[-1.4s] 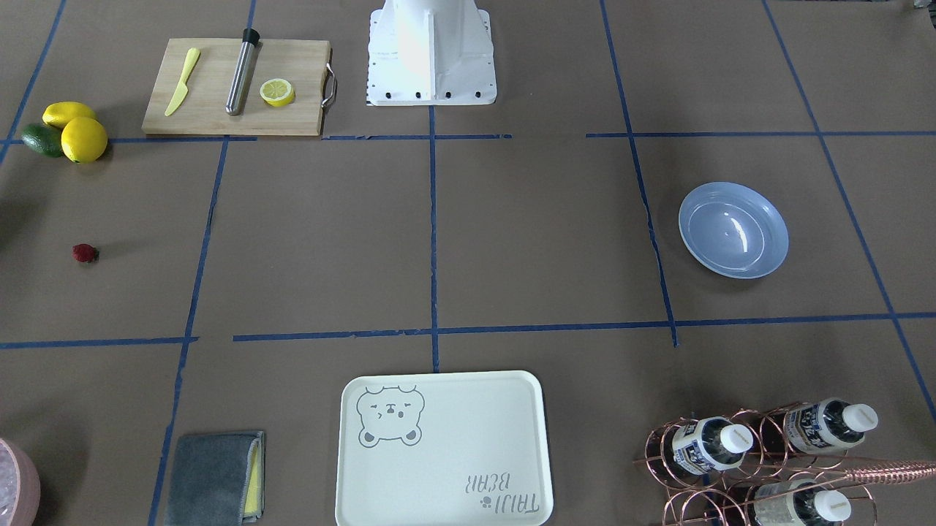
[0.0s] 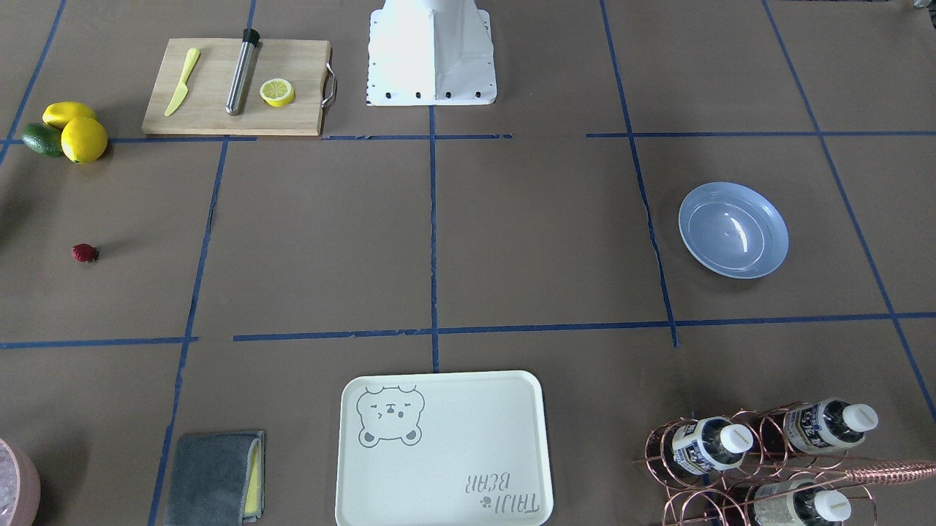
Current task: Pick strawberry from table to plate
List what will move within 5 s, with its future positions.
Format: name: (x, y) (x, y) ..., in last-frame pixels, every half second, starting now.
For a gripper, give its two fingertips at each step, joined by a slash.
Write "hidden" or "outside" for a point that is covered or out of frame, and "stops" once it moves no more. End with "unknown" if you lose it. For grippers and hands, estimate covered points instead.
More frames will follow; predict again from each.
light blue plate: (733, 229) (733, 229) (733, 229) (732, 229) (730, 229) (726, 230) (711, 230) (702, 231) stops
robot's left gripper: outside outside outside/(888, 191) (851, 225)/(808, 215) (779, 222)/(750, 216) (757, 221)/(741, 217) (706, 218)/(706, 218) (681, 232)/(672, 229) (764, 228)/(725, 216) (761, 232)/(735, 225) (740, 230)/(740, 230)

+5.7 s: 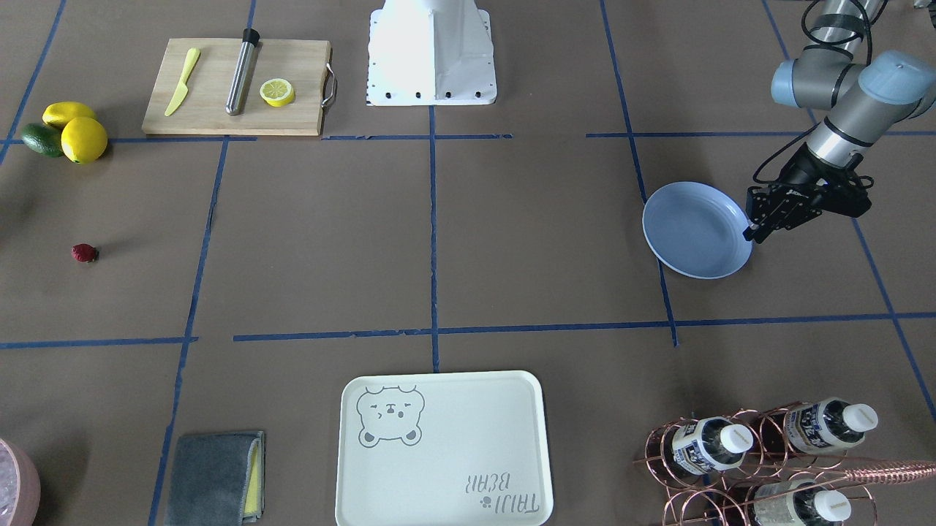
light blue plate: (698, 229) (698, 229) (682, 229) (602, 228) (497, 226) (437, 226) stops
robot's left gripper: (742, 235)/(733, 233) (740, 237)/(733, 235) (726, 233)/(724, 232) (650, 233)/(649, 233) (512, 229)/(511, 229) (490, 223)/(482, 222) (584, 230)/(534, 215) (888, 252)/(820, 233) outside/(932, 197) outside outside
robot's right gripper: outside outside outside outside outside outside outside (27, 202)/outside (89, 187)/(23, 198) (115, 205)/(55, 214) (108, 230)/(56, 236)

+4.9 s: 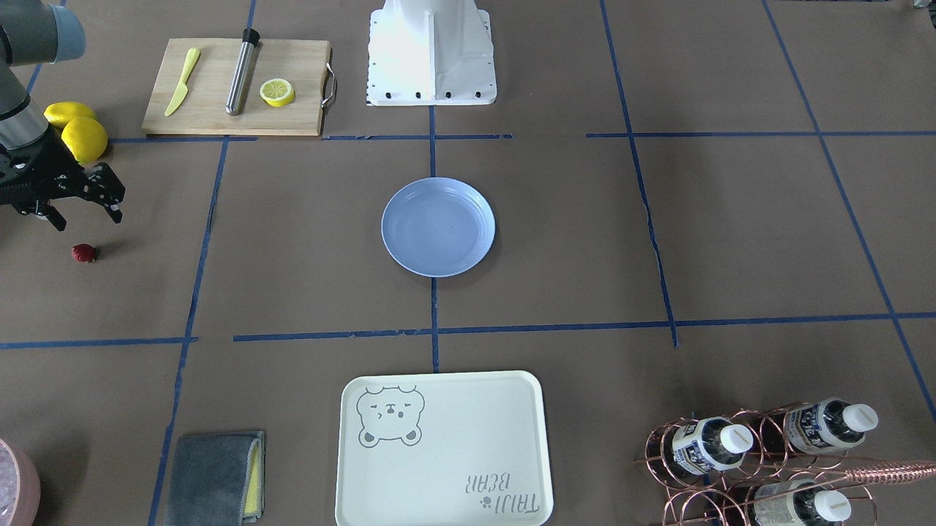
small red strawberry: (85, 253) (85, 253) (85, 253) (85, 253) (89, 249) (97, 242) (186, 224) (301, 207) (415, 191) (424, 205) (432, 218)
robot's right gripper: (115, 224)/(63, 230) (103, 239)/(51, 244) (103, 249)/(51, 253) (101, 254)/(56, 259) (102, 259)/(62, 263) (106, 254)/(88, 256) (197, 234)/(179, 236) (343, 202)/(326, 203) (423, 201)/(407, 202) (445, 220)/(429, 220) (444, 231)/(429, 230)

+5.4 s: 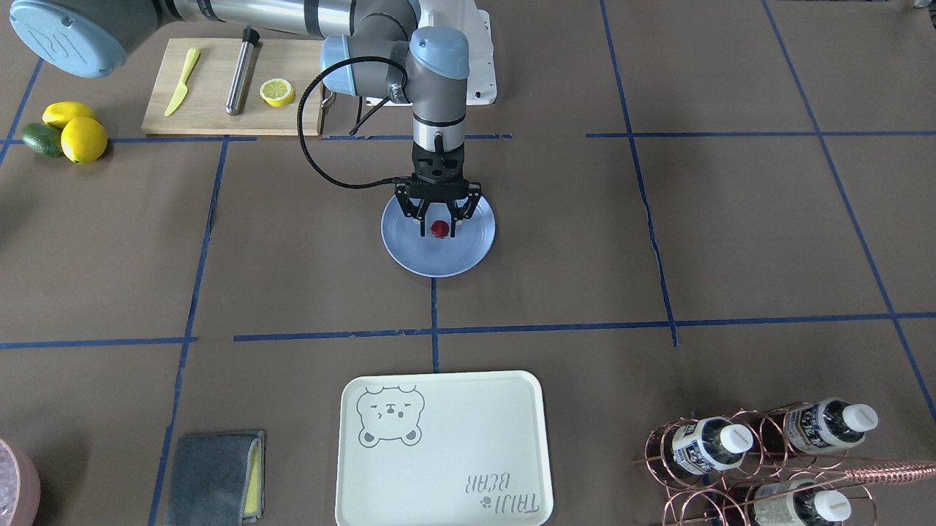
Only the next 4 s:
robot's left gripper: outside outside outside outside/(925, 135) stops
robot's right gripper: (447, 234)/(426, 233) (456, 226)/(404, 228) (320, 268)/(256, 279) (88, 290)/(9, 312) outside outside stops

